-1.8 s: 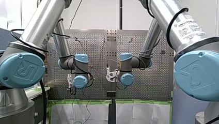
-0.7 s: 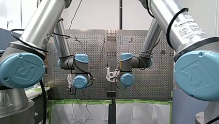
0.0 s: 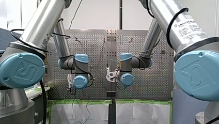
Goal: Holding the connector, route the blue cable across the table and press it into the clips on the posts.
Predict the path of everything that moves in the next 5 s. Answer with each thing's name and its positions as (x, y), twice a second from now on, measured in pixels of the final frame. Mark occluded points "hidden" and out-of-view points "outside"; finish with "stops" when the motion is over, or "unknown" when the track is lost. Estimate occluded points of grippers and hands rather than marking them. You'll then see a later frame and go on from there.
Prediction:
thin blue cable: (87, 102) (87, 102) (87, 102) (87, 102) (87, 102) (87, 102) (87, 102) (87, 101) (88, 100) (87, 99) (86, 97)
robot's left gripper: (89, 75) (89, 75) (89, 75) (89, 75) (89, 75) (89, 75) (89, 74) (90, 73) (90, 71) (90, 68) (84, 67)
robot's right gripper: (117, 74) (117, 74) (117, 74) (117, 74) (117, 74) (117, 74) (117, 74) (117, 74) (118, 84) (119, 86) (117, 76)

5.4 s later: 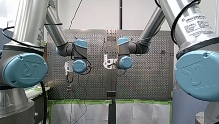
thin blue cable: (85, 95) (84, 90) (81, 87) (77, 83) (78, 81) (76, 80) (76, 80) stops
robot's left gripper: (86, 65) (85, 62) (81, 58) (74, 50) (74, 43) (72, 40) (71, 39) (71, 39) (71, 38) (68, 39) (71, 41)
robot's right gripper: (113, 67) (109, 50) (105, 49) (103, 45) (99, 43) (97, 37) (97, 41) (96, 43) (95, 43) (95, 43) (96, 41)

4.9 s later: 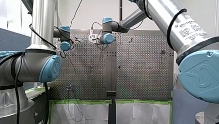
robot's left gripper: (71, 41) (70, 43) (69, 43) (66, 45) (65, 45) (67, 46) (69, 41) (69, 41) (71, 40) (71, 40) (72, 43)

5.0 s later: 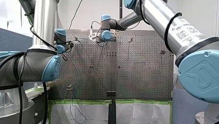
robot's left gripper: (72, 43) (71, 45) (63, 47) (68, 47) (73, 40) (77, 34) (78, 37) (81, 37) (83, 37) (83, 37) (83, 43)

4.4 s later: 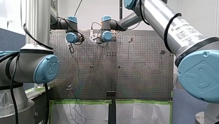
thin blue cable: (79, 80) (81, 82) (82, 83) (84, 84) (85, 83) (85, 81) (85, 80) (85, 78) stops
robot's left gripper: (83, 37) (83, 41) (82, 48) (82, 58) (84, 64) (85, 65) (85, 65) (83, 68) (84, 69) (83, 66) (83, 66)
robot's right gripper: (98, 41) (97, 42) (98, 49) (100, 57) (99, 63) (100, 66) (103, 66) (105, 66) (105, 65) (101, 65) (103, 66)

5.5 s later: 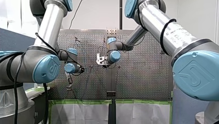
robot's left gripper: (83, 69) (84, 72) (83, 70) (84, 65) (84, 66) (84, 65) (83, 68) (81, 67) (83, 63) (87, 63) (91, 63)
robot's right gripper: (104, 66) (103, 66) (103, 65) (104, 65) (106, 65) (108, 65) (108, 65) (108, 65) (107, 65) (107, 65) (108, 63)

